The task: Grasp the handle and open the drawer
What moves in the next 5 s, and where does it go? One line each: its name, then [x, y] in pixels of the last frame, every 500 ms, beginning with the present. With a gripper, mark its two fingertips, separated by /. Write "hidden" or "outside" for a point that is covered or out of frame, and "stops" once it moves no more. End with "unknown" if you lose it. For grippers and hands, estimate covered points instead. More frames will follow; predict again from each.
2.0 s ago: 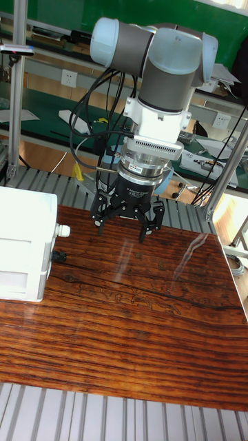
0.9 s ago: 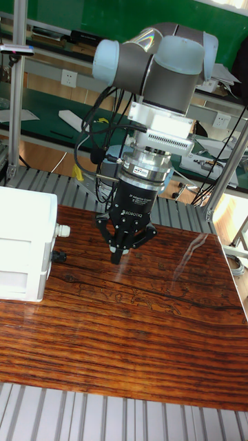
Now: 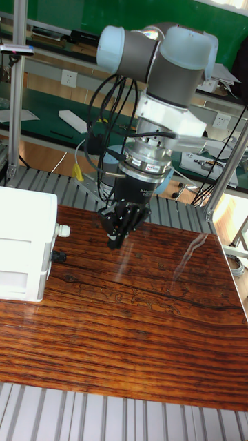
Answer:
black two-finger gripper: [111, 248]/[116, 247] [100, 244]/[104, 241] [90, 240]/[93, 236] [82, 237]/[85, 232] [74, 234]/[77, 228] [70, 234]/[74, 226] [66, 236]/[70, 227] [62, 240]/[66, 229] [62, 240]/[65, 230] [62, 241]/[65, 232] [62, 241]/[65, 232]

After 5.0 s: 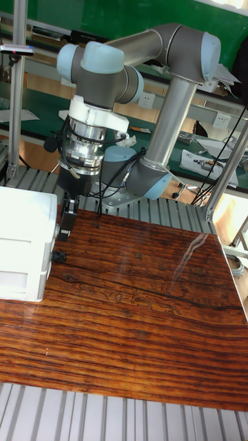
white plastic drawer with white knob: [19, 236] [19, 236] [18, 236] [18, 237] [18, 237] [19, 238] [20, 238] [21, 239] [23, 239] [25, 240] [28, 240]
black two-finger gripper: [62, 241]/[65, 232] [62, 241]/[65, 233] [62, 242]/[65, 234] [62, 243]/[65, 235] [63, 243]/[66, 235] [63, 243]/[66, 235] [64, 244]/[67, 236] [66, 245]/[69, 237] [69, 246]/[72, 238] [71, 247]/[74, 239] [74, 248]/[77, 240]

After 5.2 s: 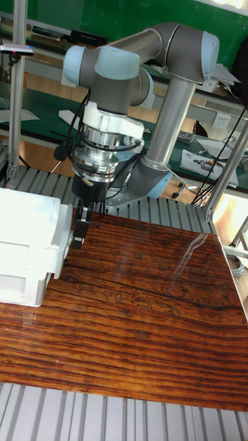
white plastic drawer with white knob: [30, 241] [34, 241] [37, 242] [38, 243] [41, 244] [44, 245] [46, 246] [49, 247] [52, 248] [55, 249] [58, 250]
white plastic drawer cabinet: [21, 248] [25, 248] [27, 249] [28, 250] [28, 250] [28, 251] [29, 251] stops
black two-finger gripper: [76, 248]/[79, 240] [81, 249]/[84, 241] [84, 251]/[87, 242] [85, 252]/[88, 244] [88, 254]/[91, 246] [91, 256]/[94, 248] [94, 257]/[97, 249] [97, 259]/[100, 251] [100, 260]/[103, 252] [103, 262]/[106, 254] [106, 263]/[109, 255]

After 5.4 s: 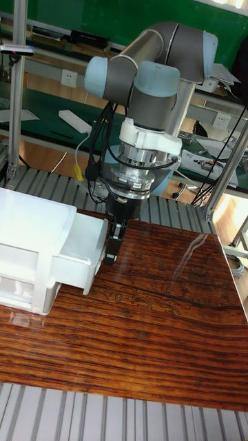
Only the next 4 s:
white plastic drawer with white knob: [60, 251] [66, 252] [68, 253] [69, 253] stops
black two-finger gripper: [108, 265]/[111, 256] [114, 266]/[117, 258] [117, 267]/[120, 258] [119, 268]/[122, 258] [121, 268]/[125, 257] [124, 259]/[127, 250] [123, 248]/[126, 243] [115, 236]/[119, 234] [110, 228]/[115, 229]

